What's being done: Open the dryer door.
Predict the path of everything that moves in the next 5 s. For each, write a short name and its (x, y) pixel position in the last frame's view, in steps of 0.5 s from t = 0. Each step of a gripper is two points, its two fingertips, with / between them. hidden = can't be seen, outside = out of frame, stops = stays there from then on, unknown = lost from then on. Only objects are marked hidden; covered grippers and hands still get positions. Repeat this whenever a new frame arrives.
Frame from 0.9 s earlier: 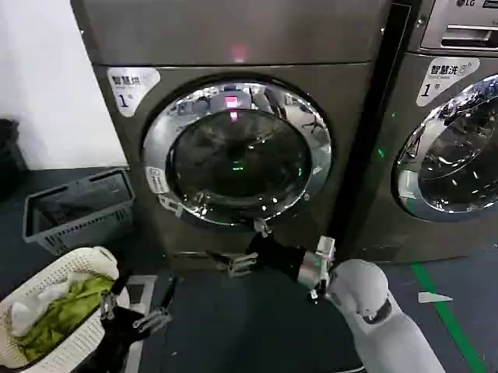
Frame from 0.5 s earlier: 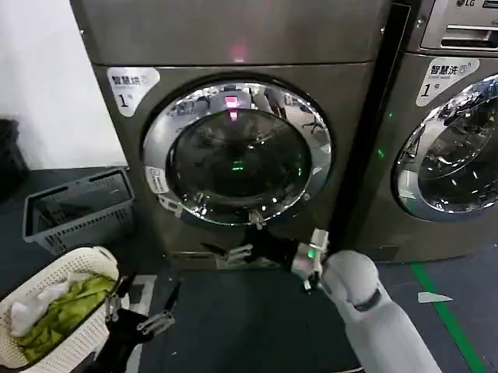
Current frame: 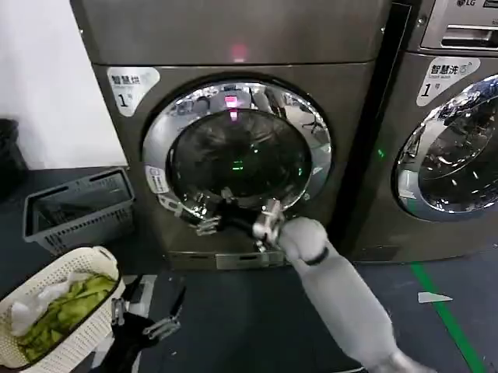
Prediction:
round glass dryer door: (237, 153) (237, 153) (236, 156) (234, 164) (233, 180) (239, 193) (246, 204) (252, 210) (265, 221) (331, 243) (389, 243)
robot's left gripper: (148, 271)/(182, 281) (149, 274)/(184, 284) (148, 274)/(182, 284) (137, 271)/(170, 281) (94, 253)/(128, 259) (90, 233)/(118, 237) (142, 225)/(162, 233) (183, 214)/(200, 225) (226, 227)/(240, 243) (278, 244)/(291, 269) (337, 256)/(353, 288)
robot's right gripper: (178, 206)/(196, 184) (158, 196)/(176, 177) (145, 199)/(162, 179) (152, 232)/(164, 208) (162, 262)/(170, 232) (193, 297)/(192, 262) (237, 322)/(228, 282) (291, 293)/(286, 256) (356, 229)/(368, 205) outside outside

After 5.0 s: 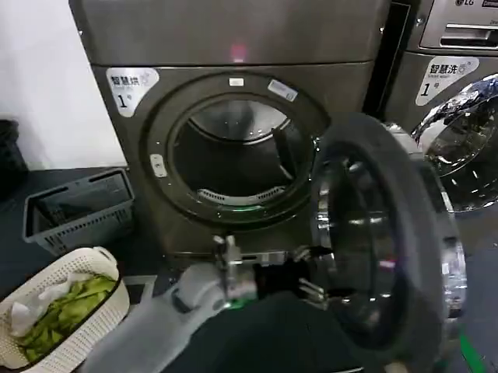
round glass dryer door: (389, 243) (406, 216) (420, 193) (420, 186) stops
robot's left gripper: (337, 256)/(353, 288) (402, 260)/(421, 296) (450, 236)/(474, 270) (410, 222)/(430, 249) (410, 220)/(430, 246) (468, 210)/outside (350, 225)/(370, 259) (230, 237)/(245, 265) (143, 270)/(146, 302) (88, 273)/(83, 305) (62, 281)/(53, 313)

